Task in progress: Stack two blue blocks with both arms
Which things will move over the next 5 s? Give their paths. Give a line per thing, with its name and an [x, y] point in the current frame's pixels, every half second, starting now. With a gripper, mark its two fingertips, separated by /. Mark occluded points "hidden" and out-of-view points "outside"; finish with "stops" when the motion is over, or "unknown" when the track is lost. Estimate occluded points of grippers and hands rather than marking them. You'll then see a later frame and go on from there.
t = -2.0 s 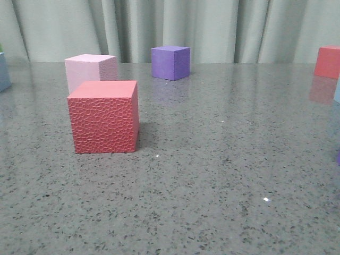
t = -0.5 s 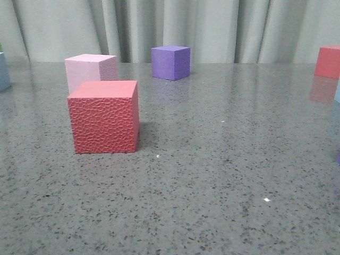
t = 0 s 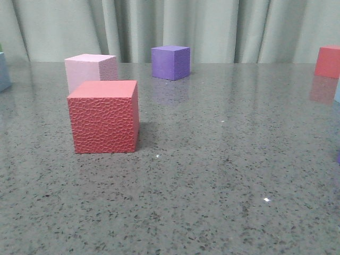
light blue block with creased corner: [338, 89] [338, 89] [338, 89] [338, 89] [338, 89] [338, 89] [338, 89] [338, 89] [338, 90] [338, 90] [318, 39]
robot's right gripper: outside outside outside outside outside outside outside outside outside outside [308, 31]/outside

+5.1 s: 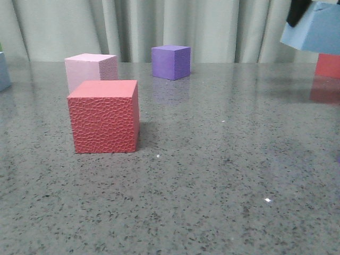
light blue block with creased corner: [314, 28] [250, 23] [217, 54] [210, 69] [209, 73] [209, 78] [208, 82] stops
robot's right gripper: [292, 20]/[324, 25] [224, 18]/[255, 24] [192, 53]/[222, 56] [191, 70]/[220, 72] [191, 70]/[220, 72] [191, 74]/[220, 77] [185, 73]/[224, 77] [183, 32]/[221, 37] outside outside outside

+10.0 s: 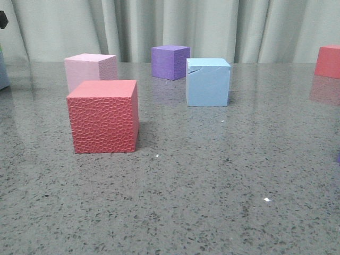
light blue block: [2, 72] [2, 64] [4, 27] [37, 0] hidden [178, 0] [198, 0] [200, 3] [204, 10] [207, 26] [211, 26]

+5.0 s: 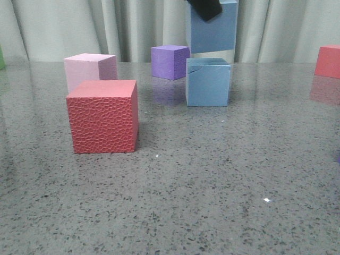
light blue block: [211, 26] [210, 26] [208, 26] [209, 29] [210, 32] [210, 34] [210, 36] [209, 37] [208, 36] [207, 38] [207, 40]
robot's left gripper: outside outside outside outside/[196, 1] outside/[197, 0] outside/[197, 6] outside/[197, 7] outside/[196, 8] outside/[197, 8] outside/[199, 9] outside

